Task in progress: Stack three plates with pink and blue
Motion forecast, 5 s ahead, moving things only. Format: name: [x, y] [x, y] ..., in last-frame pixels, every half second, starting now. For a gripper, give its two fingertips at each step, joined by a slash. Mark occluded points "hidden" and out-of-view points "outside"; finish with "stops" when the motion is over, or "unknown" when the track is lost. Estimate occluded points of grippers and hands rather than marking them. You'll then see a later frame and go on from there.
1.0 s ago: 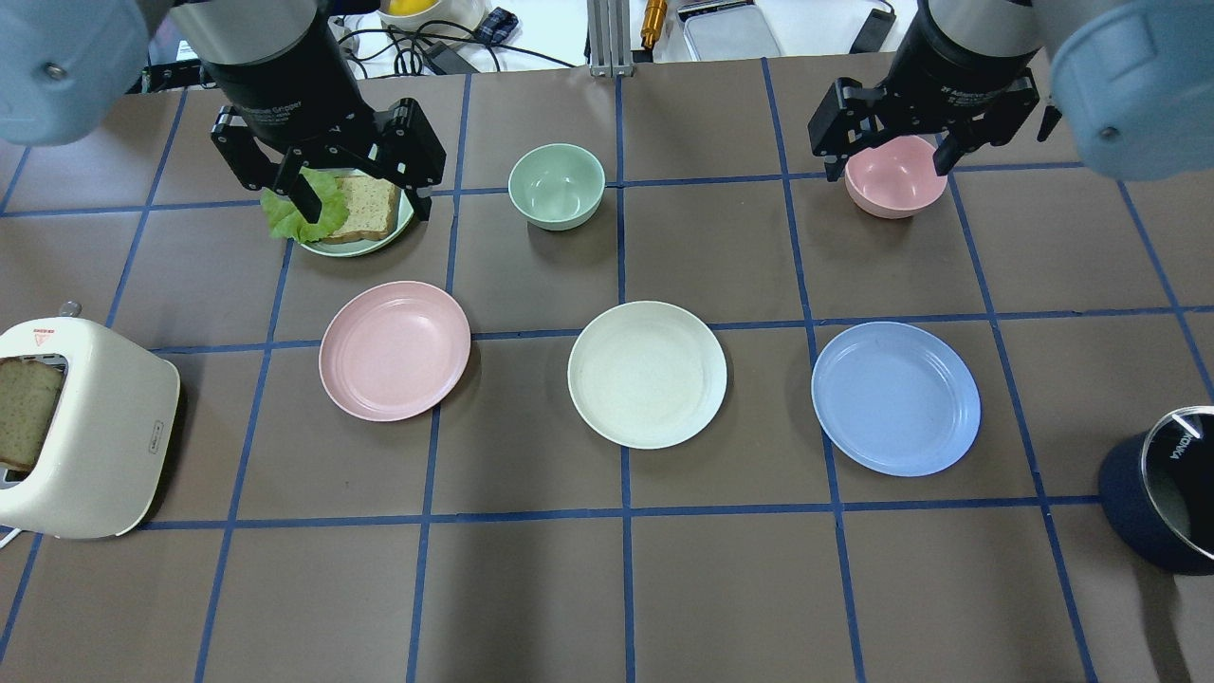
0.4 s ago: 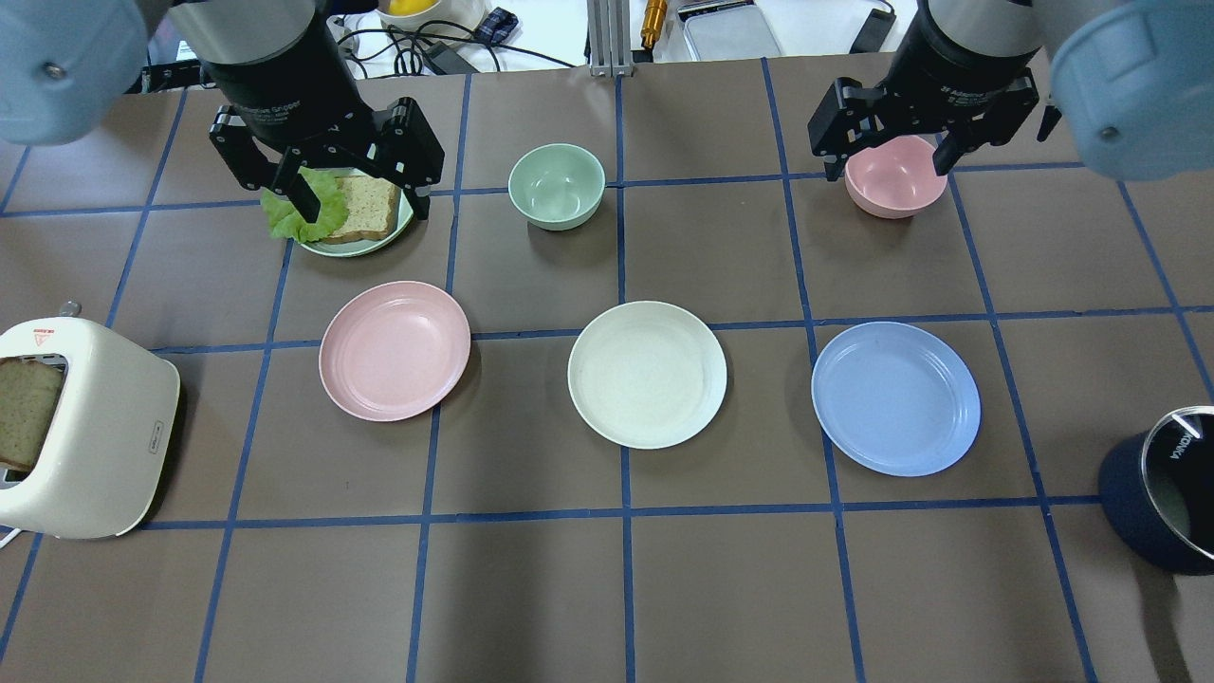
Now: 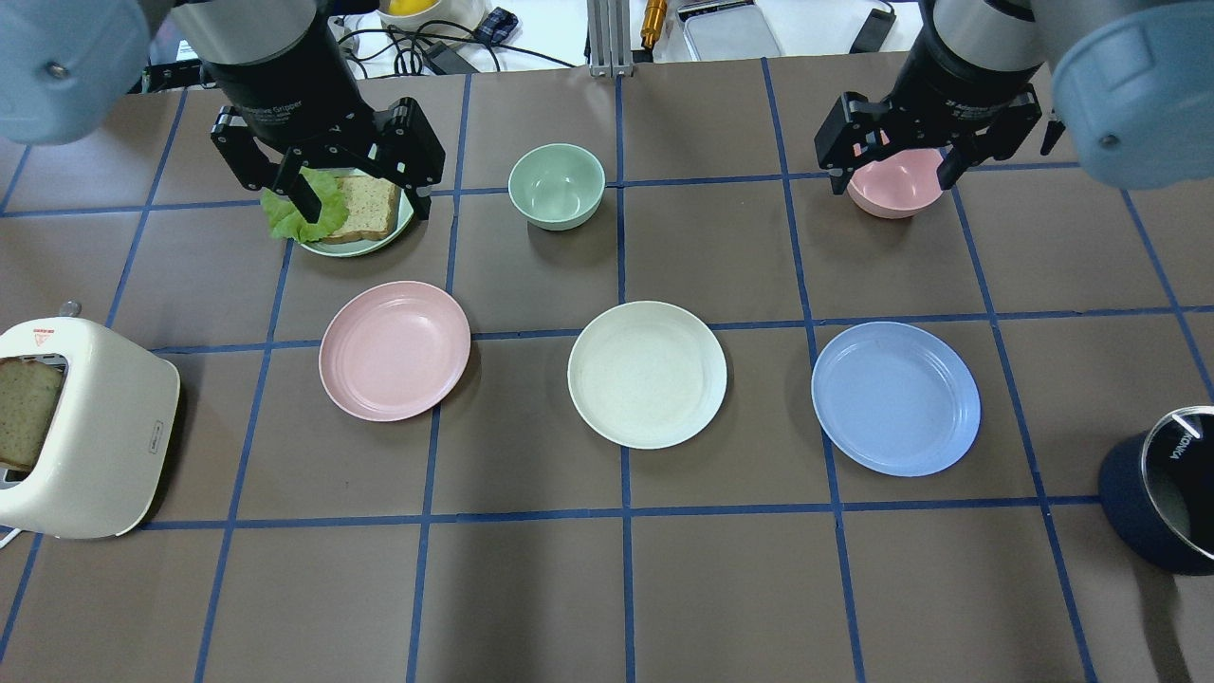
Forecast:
pink plate: [395, 351] [395, 351] [395, 351] [395, 351] [395, 351] [398, 341] [416, 329] [510, 321] [583, 338] [638, 355] [646, 368]
blue plate: [895, 398] [895, 398] [895, 398] [895, 398] [895, 398] [895, 398] [895, 398] [890, 398] [903, 365] [915, 333] [924, 311]
robot's left gripper: [322, 216]/[423, 213] [323, 228]/[418, 221] [376, 275]/[452, 270] [422, 326]/[488, 322] [445, 337]/[494, 337] [469, 334]/[474, 335] [481, 319]/[486, 319] [582, 293]/[586, 292] [687, 317]/[691, 317] [706, 333]/[710, 333] [676, 336]/[731, 327]
robot's right gripper: [840, 186]/[938, 183] [896, 224]/[989, 219] [970, 296]/[1052, 296] [975, 347]/[1048, 351] [953, 367]/[1019, 375] [930, 377]/[993, 386] [930, 382]/[987, 390] [946, 386]/[963, 389] [961, 376]/[964, 376] [997, 327]/[1000, 328] [1006, 310]/[1009, 311]

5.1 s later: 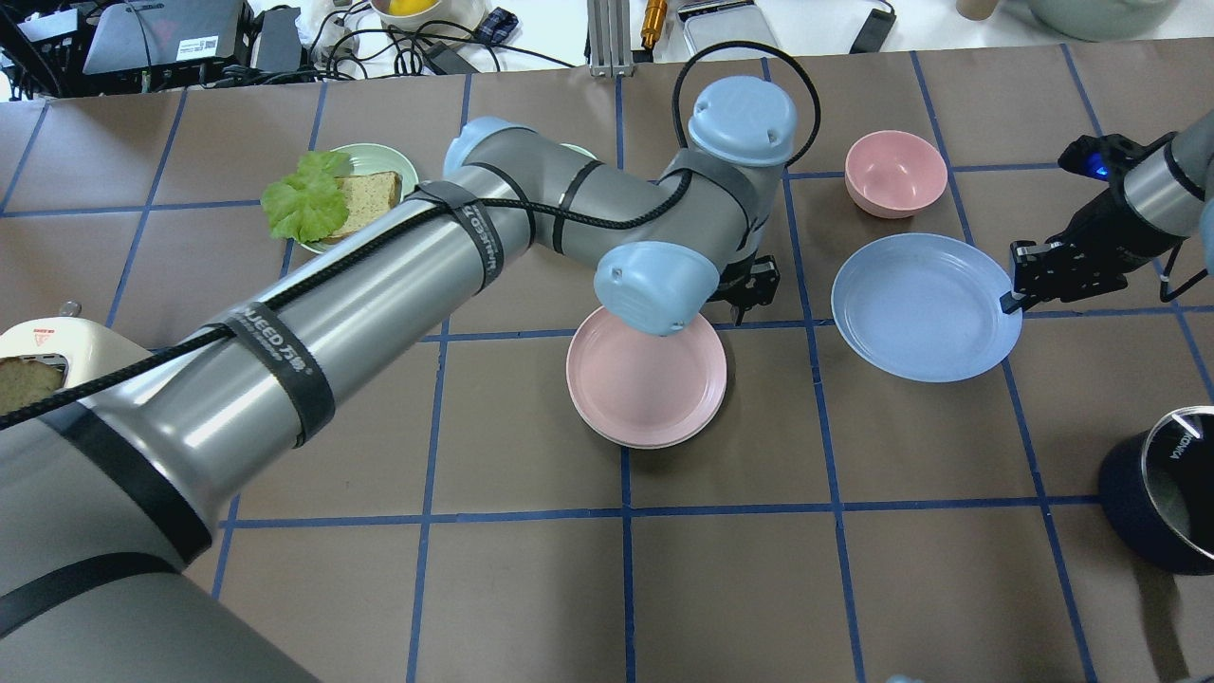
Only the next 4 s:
blue plate: [926, 307] [856, 307] [750, 323] [677, 331] [650, 347] [649, 365] stops
robot's left gripper: [665, 328]/[728, 319] [537, 241]/[617, 230] [406, 188]/[496, 176] [360, 185]/[455, 171] [313, 173]/[410, 154] [304, 160]/[400, 148] [301, 169]/[397, 158] stops
robot's right gripper: [1005, 307]/[1008, 308] [937, 309]/[941, 310] [829, 330]/[832, 332] [745, 341]/[749, 342] [727, 361]/[731, 363] [721, 357]/[741, 365] [760, 255]/[830, 273] [819, 182]/[908, 187] [837, 179]/[934, 173]

